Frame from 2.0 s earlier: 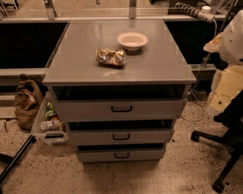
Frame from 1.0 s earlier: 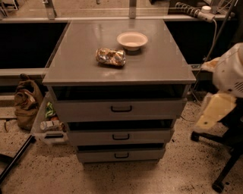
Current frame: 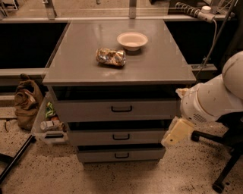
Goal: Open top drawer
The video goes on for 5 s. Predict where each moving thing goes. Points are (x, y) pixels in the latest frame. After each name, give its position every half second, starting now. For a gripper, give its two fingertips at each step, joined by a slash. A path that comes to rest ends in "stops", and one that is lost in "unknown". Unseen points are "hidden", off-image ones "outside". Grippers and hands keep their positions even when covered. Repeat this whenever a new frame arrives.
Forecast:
white gripper with yellow fingers: (176, 91)/(164, 145) (162, 94)/(150, 144) (145, 92)/(133, 140) (132, 87)/(122, 134) (130, 88)/(119, 134) (130, 92)/(119, 137) (129, 97)/(118, 140) (128, 97)/(116, 139) (128, 97)/(115, 139) (123, 96)/(112, 138) (120, 95)/(110, 137)

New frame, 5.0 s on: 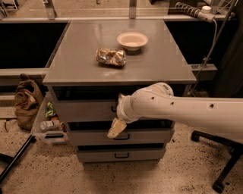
white gripper with yellow fingers: (120, 95)/(110, 137) (120, 95)/(111, 137) (122, 95)/(113, 135) (124, 95)/(115, 133) (124, 98)/(117, 135) (120, 106)/(120, 146) (118, 109)/(121, 150) (120, 102)/(119, 139) (120, 98)/(119, 131) (120, 99)/(119, 131) (120, 101)/(118, 133)

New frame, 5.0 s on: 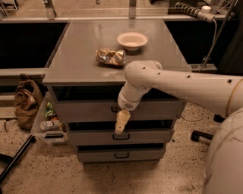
grey top drawer: (120, 103) (120, 107) (120, 111) (121, 113) (121, 117) (121, 122) (121, 123) (122, 125) (122, 127) (122, 130) (122, 133)
white gripper with yellow fingers: (120, 101)/(118, 133) (122, 108)/(121, 144) (122, 113)/(121, 151) (122, 118)/(121, 156) (124, 125)/(123, 164) (126, 134)/(126, 174) (127, 137)/(127, 178) (127, 142)/(130, 186) (128, 147)/(132, 190) (130, 152)/(134, 192) (132, 156)/(137, 192)

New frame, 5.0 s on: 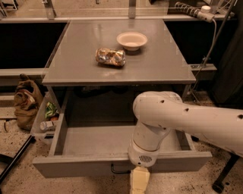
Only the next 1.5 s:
grey top drawer: (122, 133) (123, 136) (123, 140) (123, 142)
white gripper with yellow fingers: (132, 156)/(137, 192) (138, 162)/(145, 192) (143, 168)/(154, 192) (147, 171)/(160, 192)

